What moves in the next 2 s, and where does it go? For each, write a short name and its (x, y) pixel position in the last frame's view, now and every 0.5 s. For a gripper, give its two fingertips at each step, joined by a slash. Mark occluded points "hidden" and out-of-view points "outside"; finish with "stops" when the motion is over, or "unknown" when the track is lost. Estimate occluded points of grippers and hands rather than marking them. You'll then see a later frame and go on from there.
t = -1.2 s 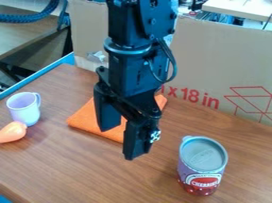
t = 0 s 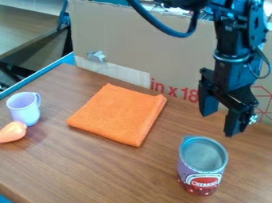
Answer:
purple cherries can: (202, 165) (202, 165) (193, 173) (160, 192) (120, 201)
black robot gripper: (209, 114)/(233, 134) (218, 132)/(244, 154) (210, 151)/(236, 176) (171, 168)/(195, 197) (133, 178)/(157, 201)

